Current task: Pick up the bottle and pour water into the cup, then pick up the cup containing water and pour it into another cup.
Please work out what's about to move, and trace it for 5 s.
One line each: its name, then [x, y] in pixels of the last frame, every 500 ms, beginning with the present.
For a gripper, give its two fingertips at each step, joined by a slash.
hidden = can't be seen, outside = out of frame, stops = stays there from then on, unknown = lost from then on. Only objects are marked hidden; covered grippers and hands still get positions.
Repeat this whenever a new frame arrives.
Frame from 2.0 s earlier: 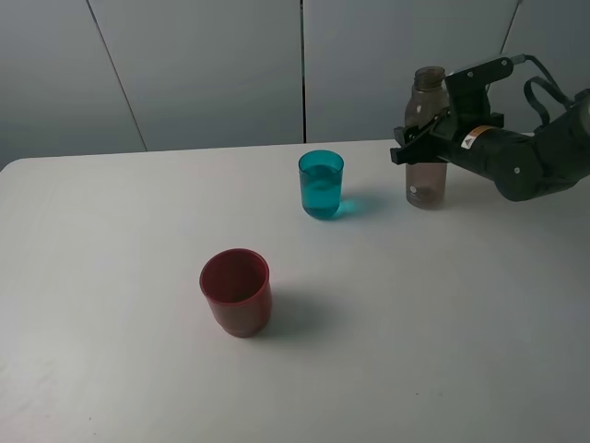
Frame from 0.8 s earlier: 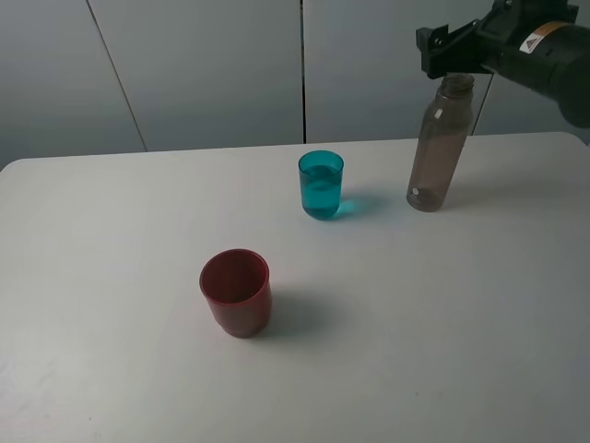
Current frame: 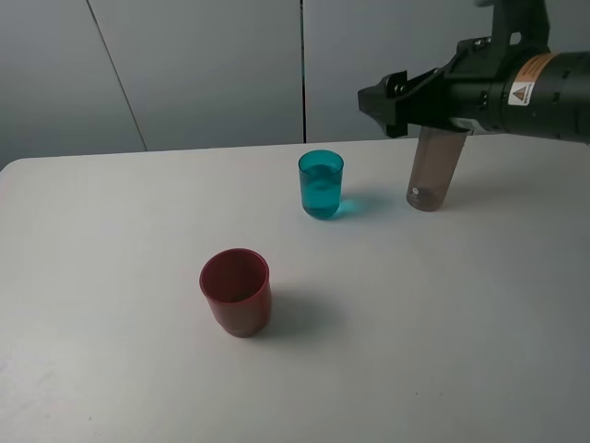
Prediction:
teal transparent cup: [321, 185] [321, 185] [321, 185] [321, 185] [321, 185] [321, 185] [321, 185] [315, 184] [312, 185] [314, 181] [324, 163]
black robot gripper: [360, 98]/[406, 81] [323, 161]/[384, 136] [323, 166]/[382, 139] [312, 189]/[364, 159] [302, 192]/[351, 162] [293, 196]/[340, 165] [283, 195]/[329, 166] [287, 196]/[326, 172] [285, 197]/[324, 174] [286, 195]/[326, 171] [294, 182]/[337, 156]

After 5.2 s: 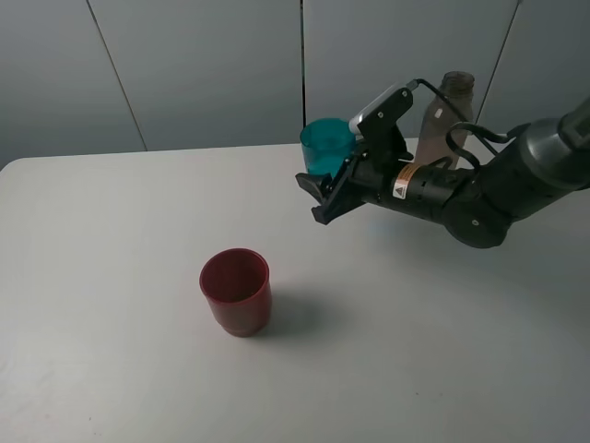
teal transparent cup: [328, 156] [324, 162] [285, 188] [279, 195] [283, 191] [279, 192] [275, 193] [273, 194] [275, 196] [275, 197] [264, 194]
black robot gripper: [297, 177]/[341, 150] [296, 192]/[337, 151] [263, 224]/[301, 174] [264, 230]/[295, 172] [272, 222]/[298, 164] [272, 224]/[292, 164] [272, 226]/[286, 163] [273, 227]/[282, 162] [276, 226]/[281, 162] [279, 226]/[280, 161] [273, 224]/[264, 160]

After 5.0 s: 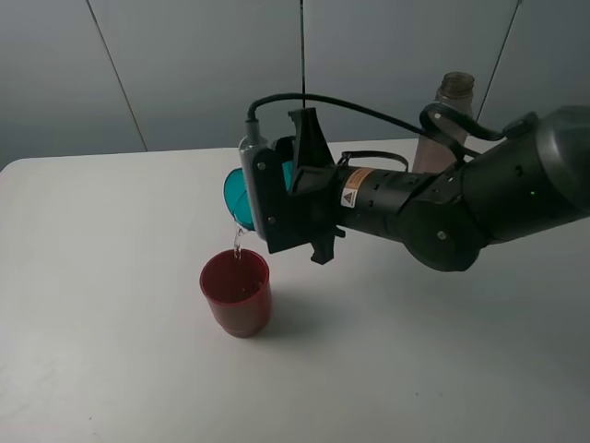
teal transparent cup: [264, 194] [260, 195] [257, 194] [253, 194] [247, 200] [245, 200] [248, 188] [306, 114] [324, 175] [327, 200] [329, 213]
black robot gripper: [273, 224]/[264, 160] [273, 223]/[256, 158] [275, 220]/[248, 154] [275, 217]/[241, 154] [275, 217]/[229, 161] [271, 219]/[228, 160] [265, 216]/[241, 149] [278, 147]/[320, 102] [294, 195]/[337, 164] [299, 219]/[341, 189] [296, 222]/[340, 189]

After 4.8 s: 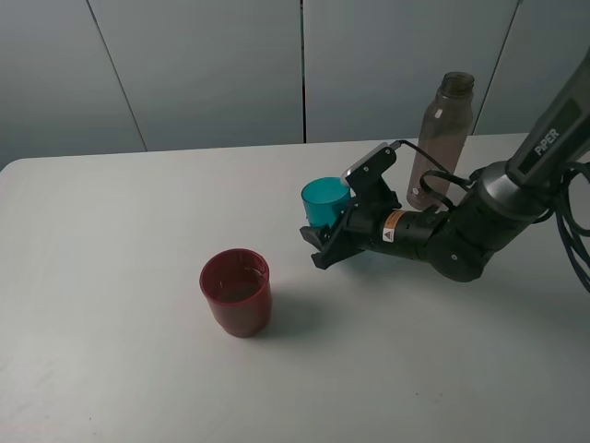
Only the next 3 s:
black robot gripper: [301, 230]/[342, 200] [292, 214]/[338, 176] [323, 162]/[371, 144] [400, 163]/[433, 129] outside outside outside

